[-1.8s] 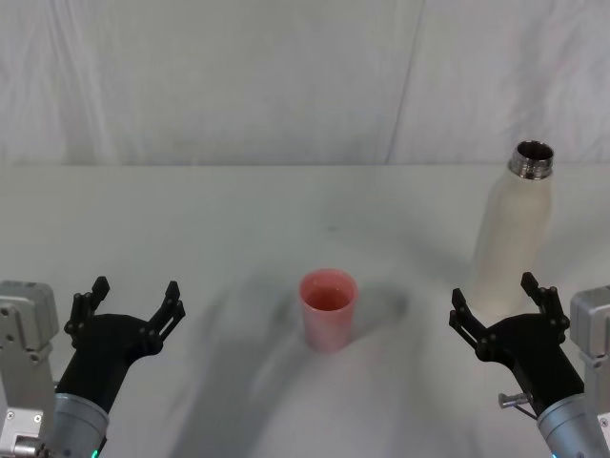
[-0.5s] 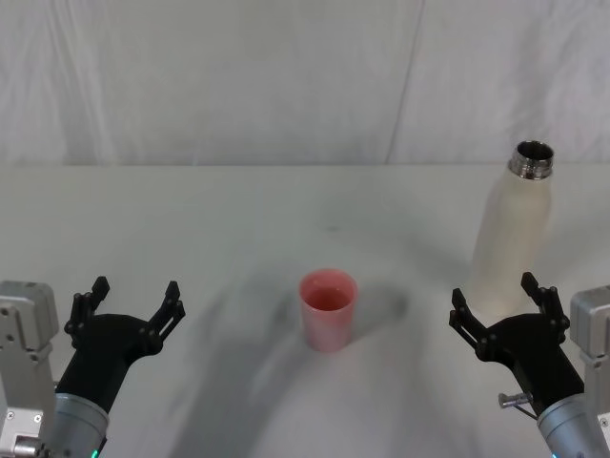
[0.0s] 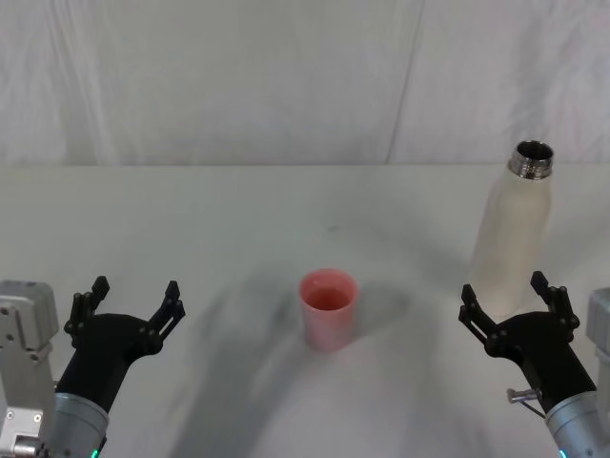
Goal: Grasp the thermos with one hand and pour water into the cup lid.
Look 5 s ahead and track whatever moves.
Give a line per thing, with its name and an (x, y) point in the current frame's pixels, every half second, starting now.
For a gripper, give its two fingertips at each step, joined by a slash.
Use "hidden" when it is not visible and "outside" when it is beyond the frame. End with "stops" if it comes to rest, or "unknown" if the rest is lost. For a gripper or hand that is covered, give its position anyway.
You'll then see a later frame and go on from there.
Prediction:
robot's right gripper: (466, 288)/(531, 277) (473, 279)/(536, 272) (479, 269)/(541, 261) (481, 258)/(543, 251) (483, 251)/(545, 244) (484, 243)/(544, 236) (484, 237)/(543, 230) (478, 232)/(536, 224) (478, 231)/(534, 224) (479, 231)/(534, 224) (475, 230)/(530, 222)

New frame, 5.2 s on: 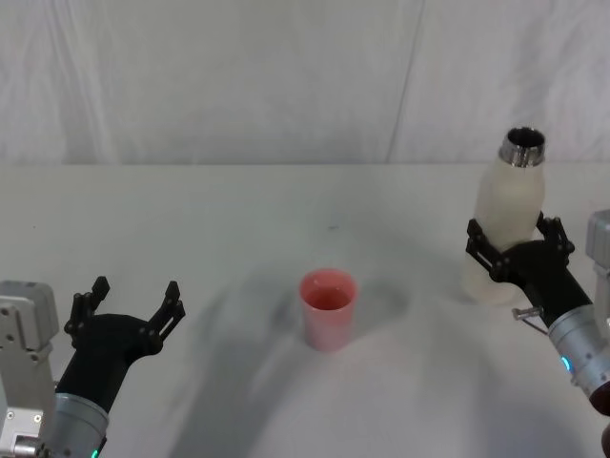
cream thermos bottle: (505, 220) (499, 204) (480, 199) (460, 195) (444, 203) (432, 221) (427, 235) (436, 239) (436, 238) (425, 237) (425, 240)
robot's right gripper: (473, 223)/(528, 212) (466, 209)/(522, 195) (457, 204)/(514, 180) (435, 210)/(487, 170) (417, 229)/(460, 180) (407, 251)/(435, 196) (408, 261)/(429, 207) (419, 265)/(438, 212) (419, 263)/(436, 210) (410, 262)/(423, 209) (409, 267)/(419, 215)

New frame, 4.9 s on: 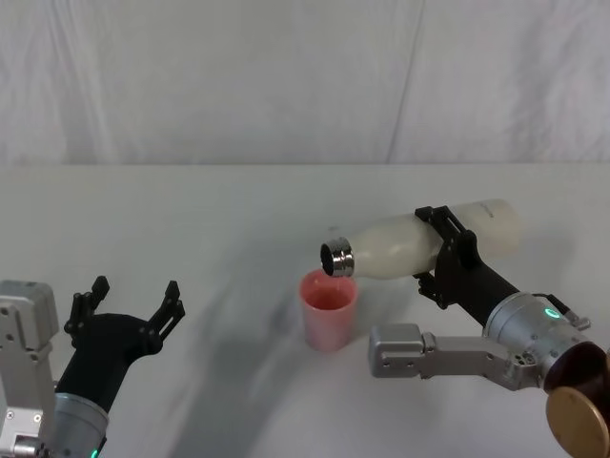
cream thermos bottle: (425, 239) (426, 241) (434, 234) (441, 227) (443, 225) (440, 225) (438, 226) (436, 226) (430, 224) (426, 219) (431, 206)
robot's right gripper: (409, 265)/(419, 213) (412, 267)/(419, 216) (419, 262)/(426, 211) (428, 253)/(434, 202) (429, 251)/(435, 201) (426, 253)/(431, 202) (425, 253)/(430, 202) (425, 253)/(430, 203) (413, 251)/(427, 198) (406, 244)/(426, 190) (408, 232)/(444, 181)

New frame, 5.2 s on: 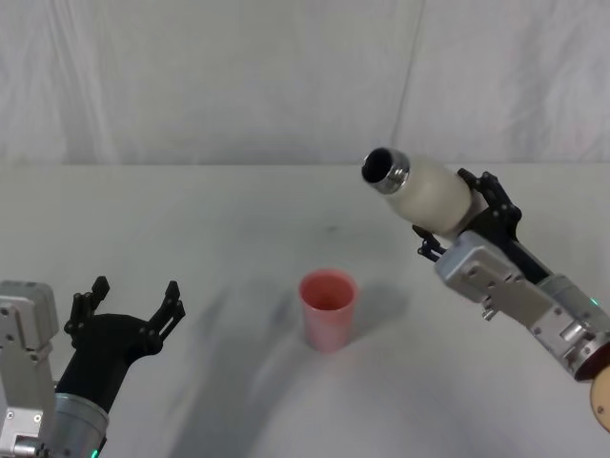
cream thermos bottle: (436, 198) (457, 189) (481, 196) (492, 201) (499, 200) (504, 198) (510, 196) (513, 207) (515, 216) (512, 222) (513, 227)
robot's right gripper: (415, 225)/(458, 176) (427, 213)/(481, 174) (446, 209)/(503, 183) (459, 212)/(516, 192) (470, 207)/(528, 189) (470, 207)/(528, 188) (475, 204)/(533, 186) (480, 213)/(537, 197) (482, 221)/(538, 209) (480, 225)/(535, 213) (480, 229)/(534, 219)

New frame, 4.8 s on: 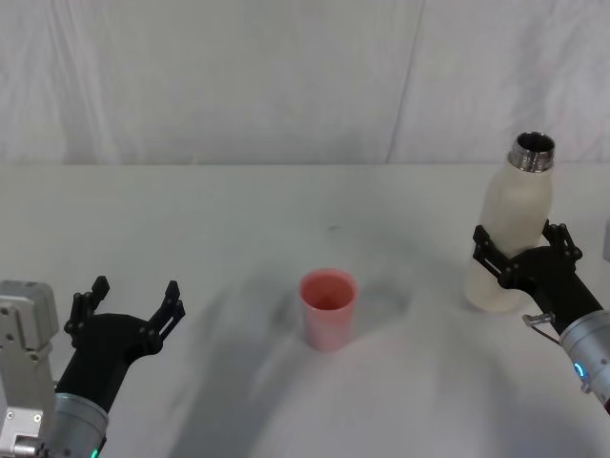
robot's right gripper: (479, 228)/(533, 217) (483, 230)/(536, 220) (488, 227)/(542, 219) (488, 227)/(541, 219) (487, 230)/(540, 221) (487, 230)/(540, 222) (486, 231)/(541, 221) (488, 229)/(544, 220) (488, 229)/(544, 219) (489, 235)/(545, 225) (492, 239)/(550, 229)

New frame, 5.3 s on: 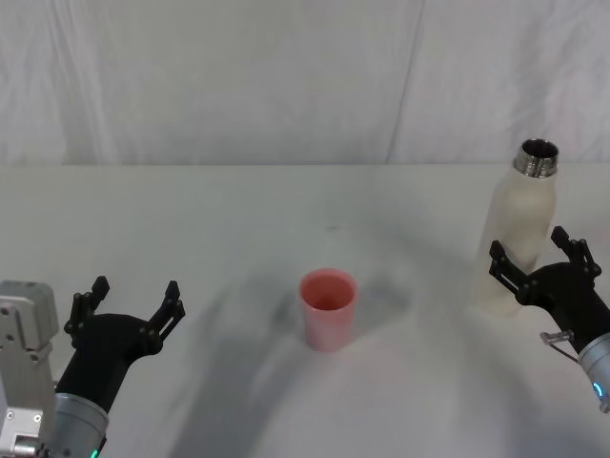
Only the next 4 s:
robot's right gripper: (494, 243)/(552, 232) (499, 250)/(557, 238) (493, 272)/(551, 257) (471, 288)/(527, 270) (448, 296)/(502, 276) (434, 301)/(487, 280) stops

